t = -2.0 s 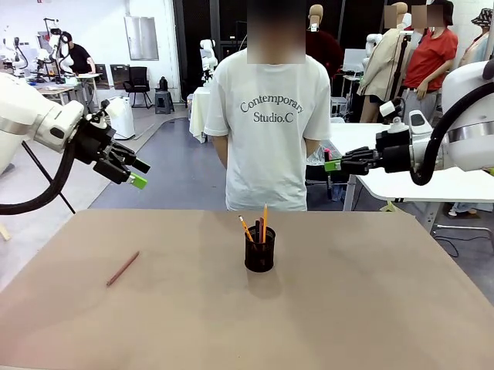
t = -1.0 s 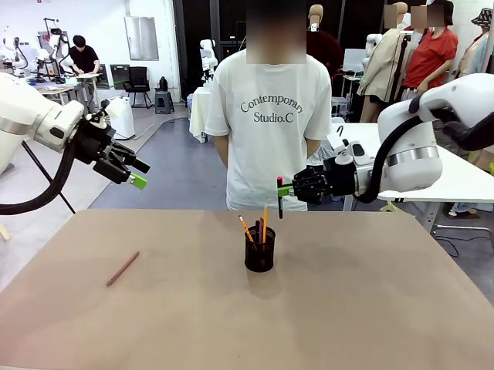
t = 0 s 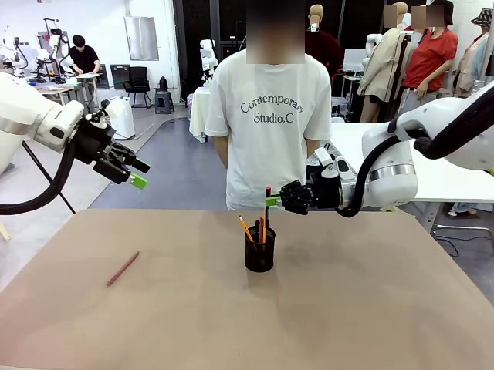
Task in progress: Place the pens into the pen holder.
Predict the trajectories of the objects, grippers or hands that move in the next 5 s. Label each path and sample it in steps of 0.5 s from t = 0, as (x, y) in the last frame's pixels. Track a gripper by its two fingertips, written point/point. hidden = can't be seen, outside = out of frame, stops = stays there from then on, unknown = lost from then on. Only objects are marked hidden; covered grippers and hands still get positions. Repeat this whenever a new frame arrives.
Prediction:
black marker with pink cap: (268, 207) (267, 210) (267, 243) (262, 249) stops
robot's right gripper: (267, 198)/(267, 200) (266, 202)/(267, 204) (268, 200)/(269, 207) (271, 198)/(274, 212) (272, 199)/(276, 213) (296, 190)/(302, 203) (339, 169)/(345, 184) (369, 162)/(373, 177) stops

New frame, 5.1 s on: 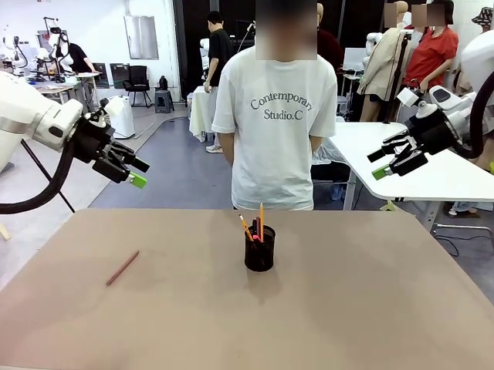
robot's left gripper: (144, 185)/(148, 169) (141, 191)/(142, 176) (118, 227)/(104, 212) (129, 247)/(103, 237) (130, 257)/(103, 243) (129, 260)/(103, 246) (136, 263)/(111, 251) (140, 268)/(116, 257) (141, 272)/(117, 261) (139, 269)/(116, 259) (139, 265)/(117, 255)

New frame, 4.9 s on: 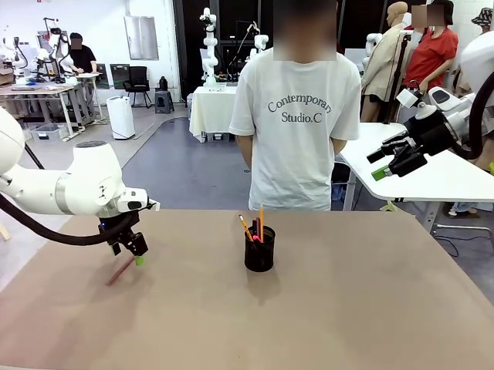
reddish-brown pen: (123, 268) (123, 268) (122, 268) (132, 258) (159, 237) (172, 209) (177, 193) (182, 187) (188, 181) (209, 180) (240, 184)
robot's left gripper: (139, 265)/(116, 255) (138, 265)/(123, 258) (133, 262)/(128, 260) (134, 262)/(132, 261) (173, 233)/(172, 233) (179, 194)/(178, 194) (176, 177)/(176, 175) (180, 186)/(180, 184) (182, 181)/(182, 179) (206, 162)/(206, 159) (244, 166)/(245, 164)

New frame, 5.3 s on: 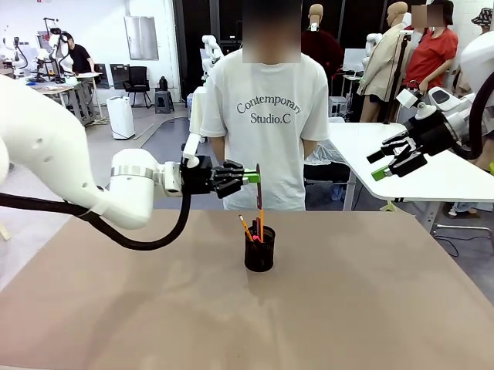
reddish-brown pen: (259, 187) (271, 206) (271, 215) (269, 221) (264, 242) (262, 251) stops
robot's left gripper: (259, 178)/(260, 176) (272, 195)/(272, 193) (271, 205)/(272, 203) (270, 211)/(271, 209) (267, 216)/(270, 205) (262, 221)/(267, 201) (261, 224)/(266, 202) (261, 224)/(267, 202) (231, 224)/(242, 208) (191, 216)/(205, 203) (165, 198)/(172, 183)

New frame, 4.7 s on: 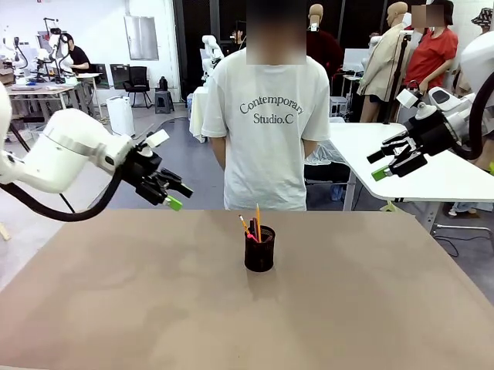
robot's left gripper: (179, 208)/(191, 194) (158, 195)/(163, 179) (157, 193)/(161, 176) (154, 190)/(158, 172) stops

